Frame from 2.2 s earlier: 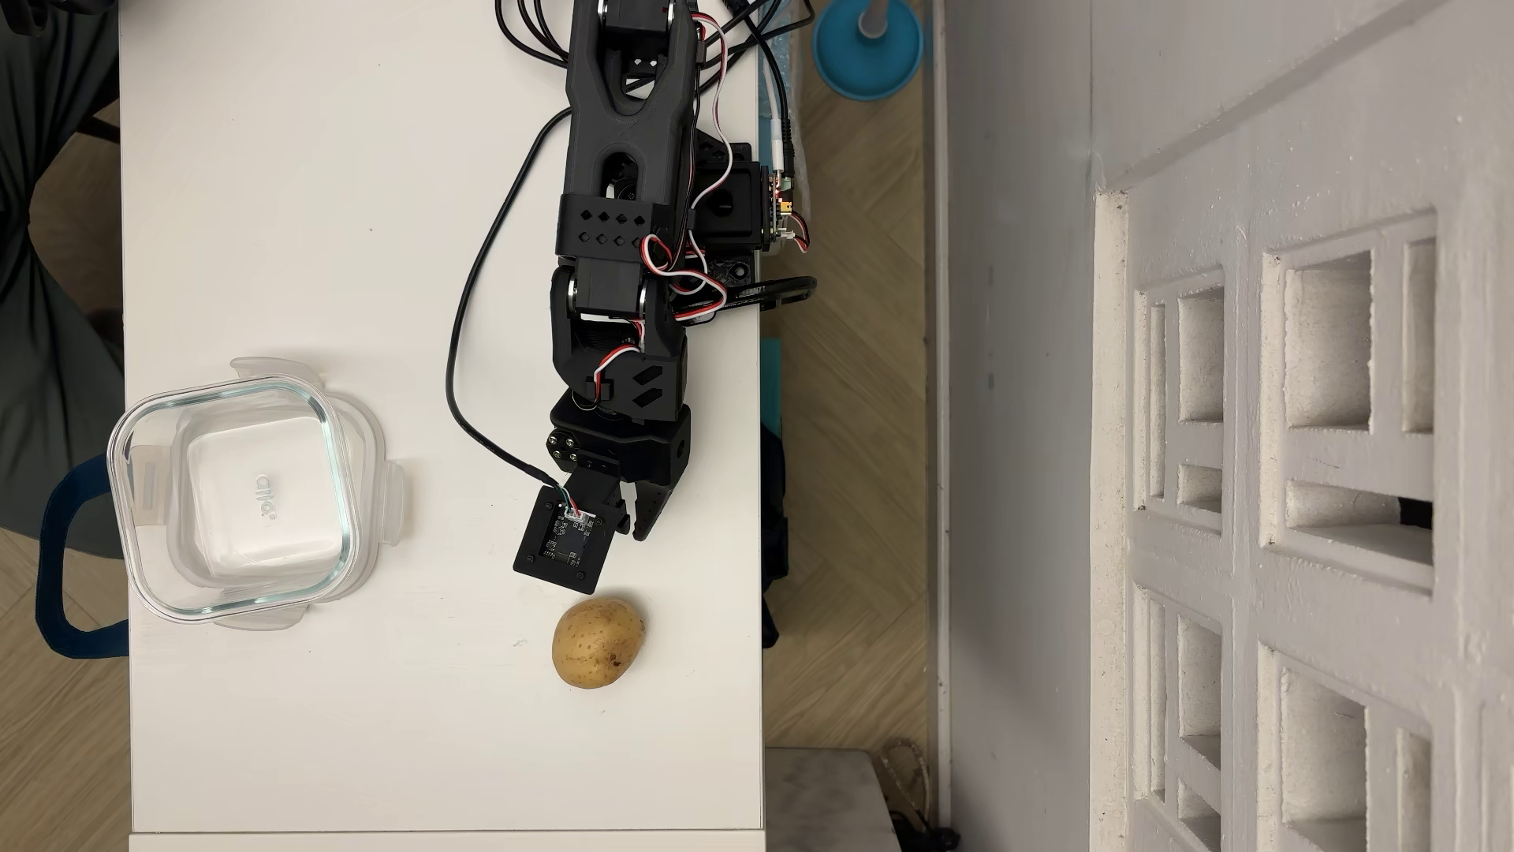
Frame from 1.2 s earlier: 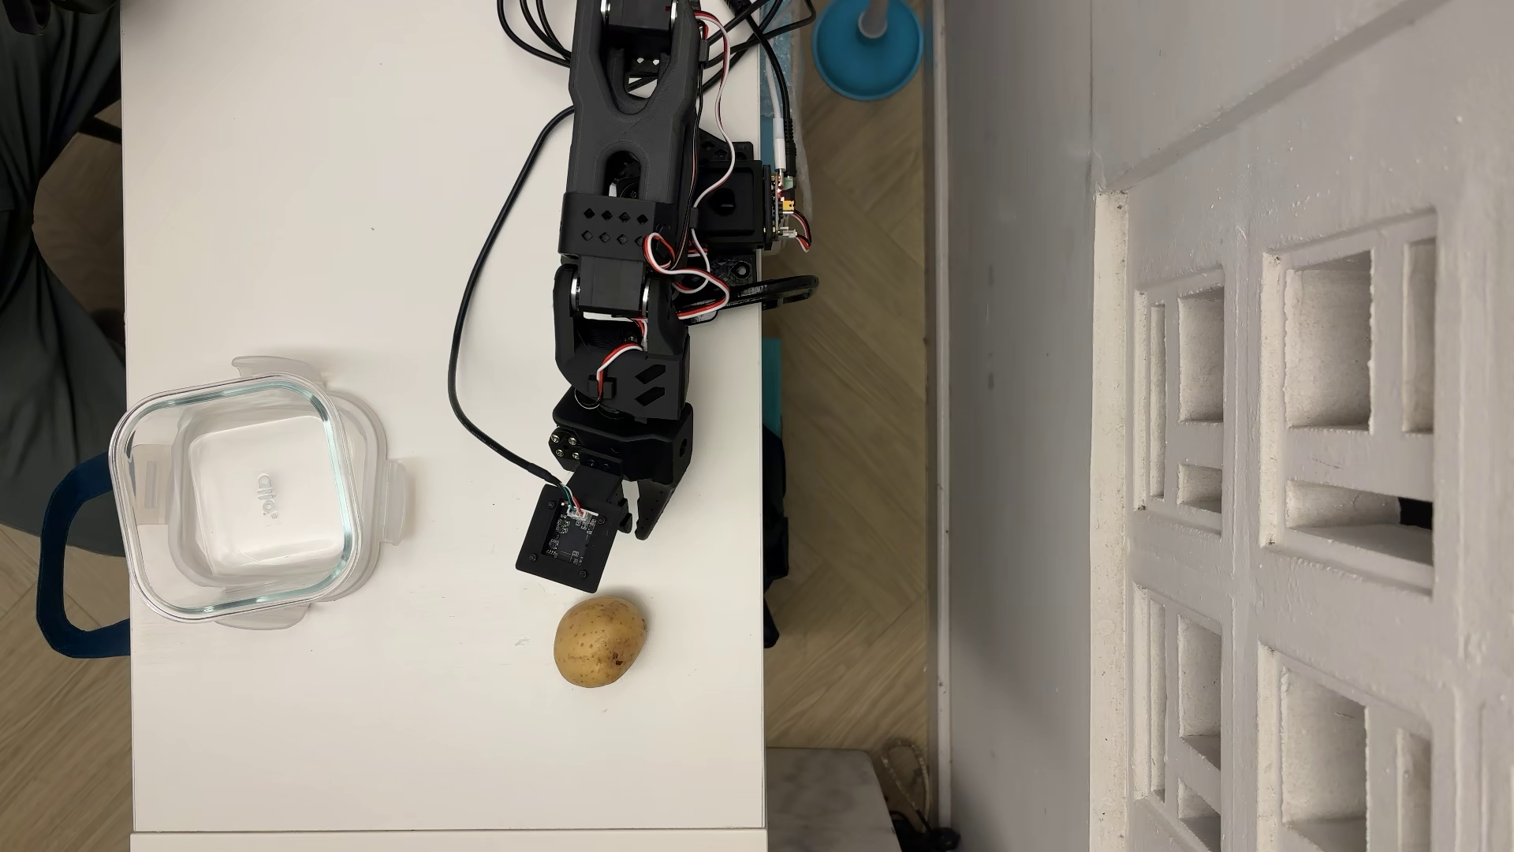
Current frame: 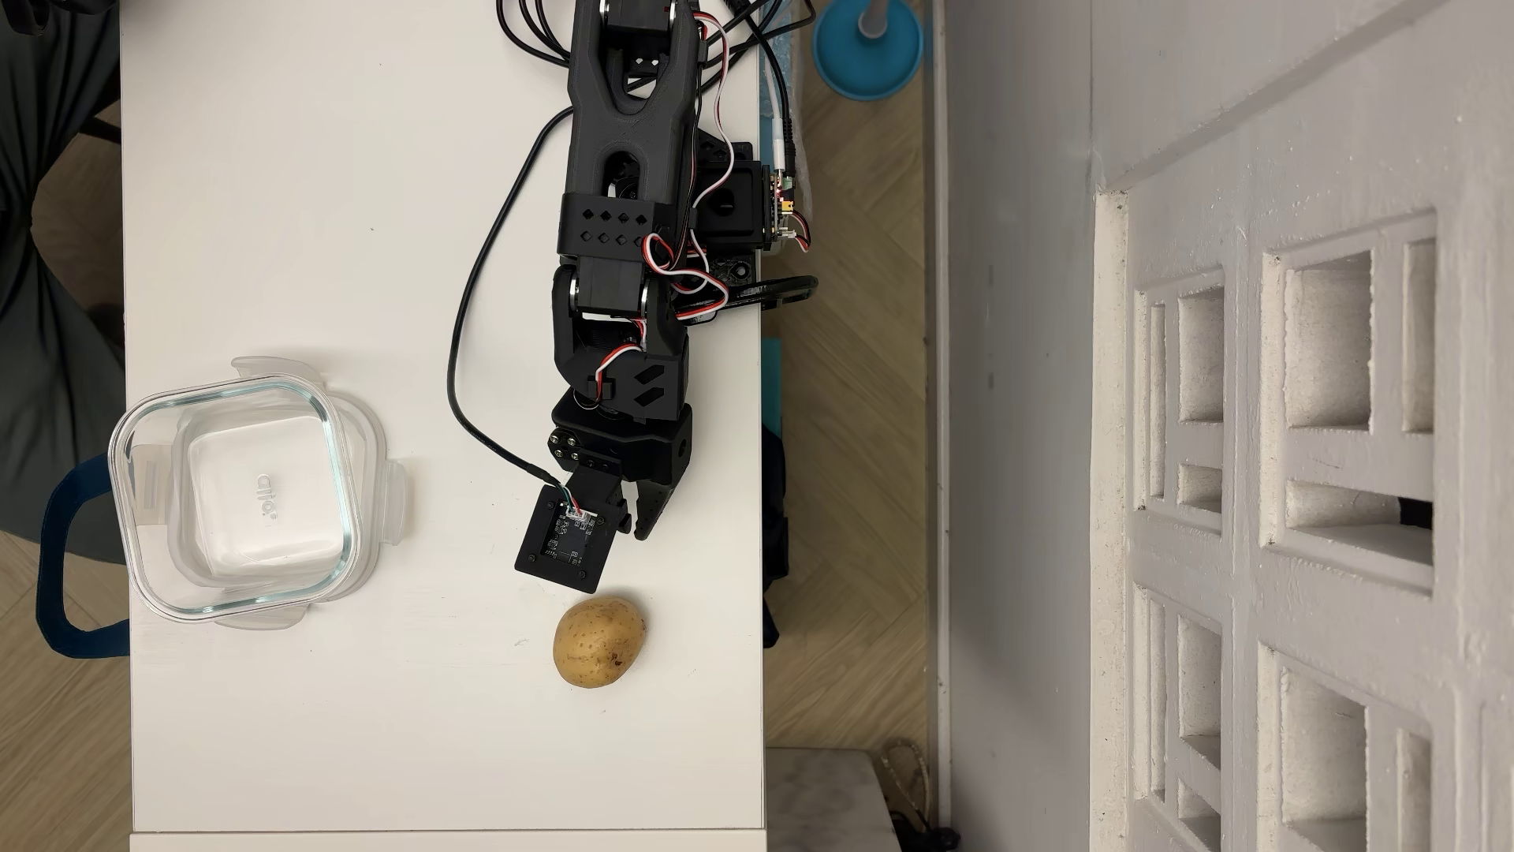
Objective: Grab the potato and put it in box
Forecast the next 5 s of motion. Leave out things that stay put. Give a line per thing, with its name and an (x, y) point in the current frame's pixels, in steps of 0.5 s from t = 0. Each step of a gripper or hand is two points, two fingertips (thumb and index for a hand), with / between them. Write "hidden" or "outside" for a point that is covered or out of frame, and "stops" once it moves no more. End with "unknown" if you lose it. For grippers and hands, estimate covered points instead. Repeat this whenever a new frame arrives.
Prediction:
black robot gripper: (639, 537)/(622, 530) (639, 537)/(622, 530) (639, 537)/(622, 530) (633, 553)/(602, 543) (622, 580)/(568, 563) (587, 589)/(525, 570) (593, 619)/(529, 593) (591, 625)/(519, 575) (605, 641)/(491, 532) (635, 664)/(519, 564) (659, 681)/(539, 592)
human hand on the left: outside outside (33, 12)/(69, 2) outside outside outside (5, 66)/(12, 76) outside (8, 97)/(25, 114) (13, 169)/(44, 140) (15, 228)/(56, 160)
human hand on the right: outside outside outside outside (5, 28)/(28, 19) outside (7, 35)/(22, 67) (6, 47)/(20, 84) (15, 67)/(45, 111) (30, 82)/(60, 131) (40, 94)/(67, 146)

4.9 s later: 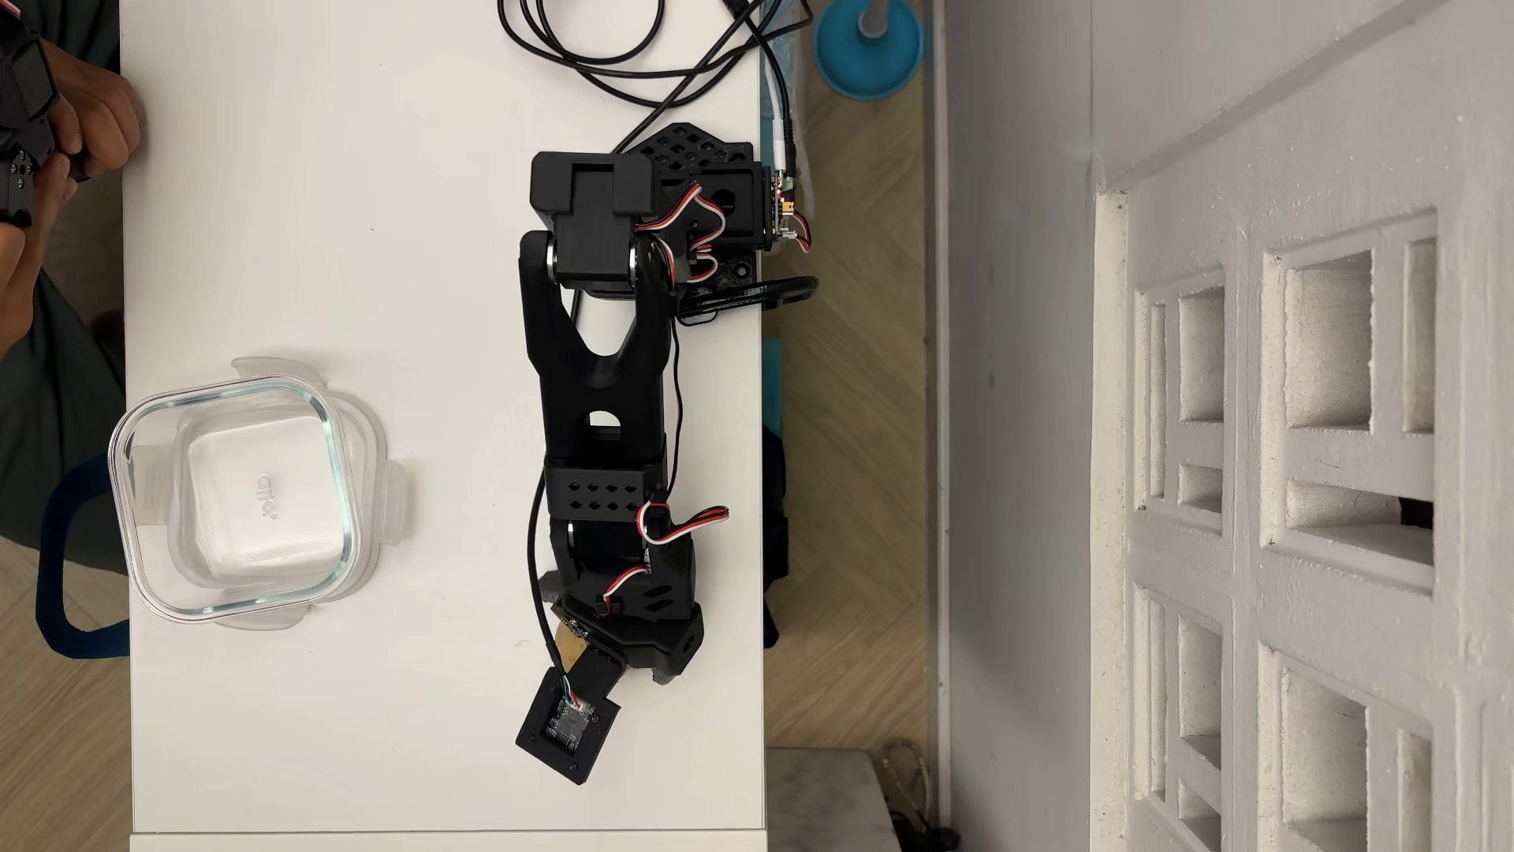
yellow-brown potato: (598, 641) (598, 641) (598, 651) (622, 677) (608, 656) (615, 656) (619, 655) (616, 651) (609, 654) (604, 659) (602, 667)
black robot gripper: (660, 682)/(542, 589) (656, 680)/(526, 603) (629, 684)/(549, 637) (610, 708)/(570, 675) (620, 696)/(558, 653) (642, 676)/(561, 639) (661, 655)/(563, 624) (665, 636)/(560, 614) (654, 655)/(558, 621) (649, 669)/(558, 632) (645, 685)/(562, 649)
human hand on the left: (17, 227)/(59, 161) (7, 231)/(41, 155) (7, 218)/(24, 151) (5, 204)/(28, 142) (7, 204)/(12, 161) (8, 196)/(47, 139) (15, 193)/(72, 125) (34, 211)/(53, 149) (16, 230)/(40, 178) (12, 231)/(33, 179) (7, 228)/(25, 176)
human hand on the right: (43, 95)/(71, 147) (31, 91)/(51, 141) (19, 90)/(35, 140) (12, 83)/(28, 133) (14, 78)/(33, 125) (33, 53)/(55, 95) (45, 38)/(71, 78) (37, 63)/(63, 112) (35, 91)/(59, 143) (29, 99)/(50, 150) (17, 108)/(33, 159)

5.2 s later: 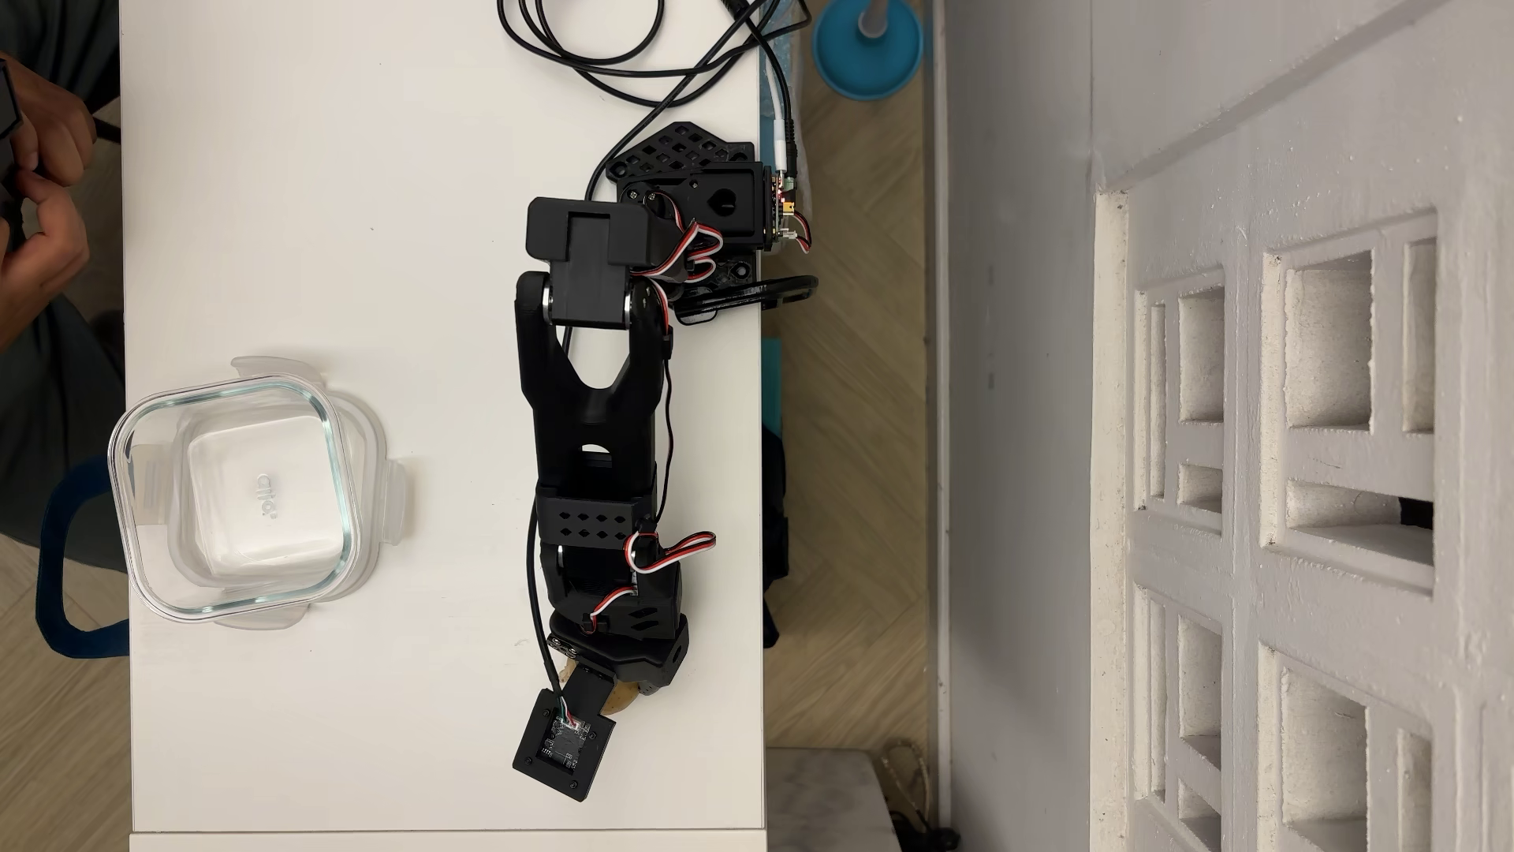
yellow-brown potato: (601, 670) (560, 718) (409, 682) (286, 579) (248, 501) (268, 498) (257, 512) stops
black robot gripper: (643, 691)/(563, 656) (604, 743)/(524, 704) (443, 717)/(375, 657) (309, 622)/(257, 546) (264, 545)/(223, 466) (279, 539)/(243, 464) (267, 555)/(237, 478) (263, 561)/(234, 481) (250, 569)/(219, 479) (219, 582)/(183, 485) (233, 584)/(191, 491)

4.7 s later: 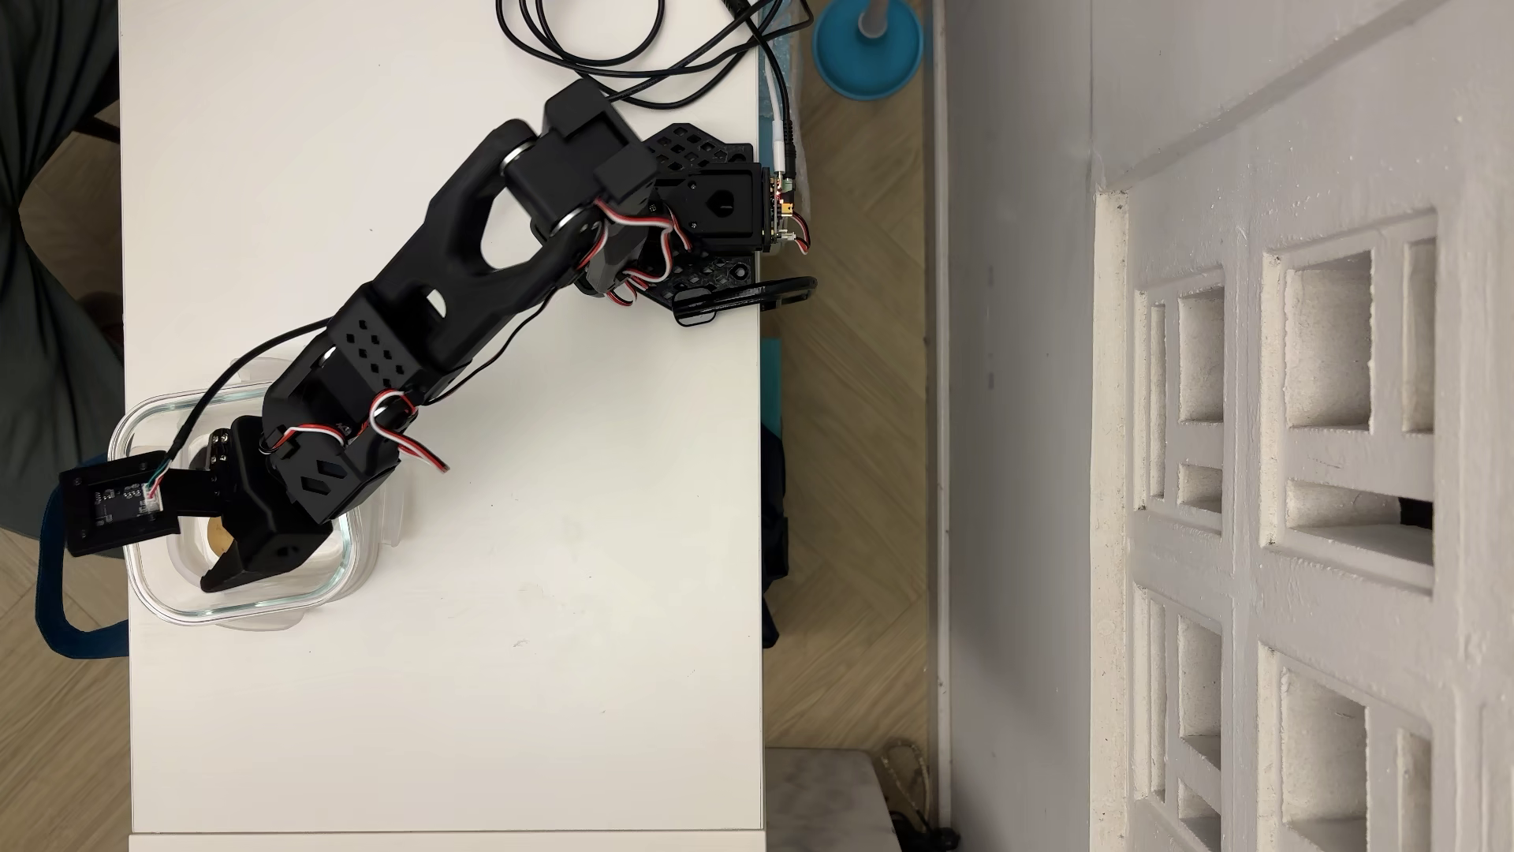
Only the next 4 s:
black robot gripper: (203, 587)/(166, 490) (253, 582)/(208, 492) (399, 597)/(371, 549) (528, 602)/(513, 588) (590, 577)/(575, 564) (665, 577)/(648, 569) (696, 558)/(678, 551) stops
human hand on the left: outside outside outside (25, 7)/(58, 21) (37, 11)/(79, 1) (66, 40)/(119, 9) (41, 49)/(119, 60) outside outside

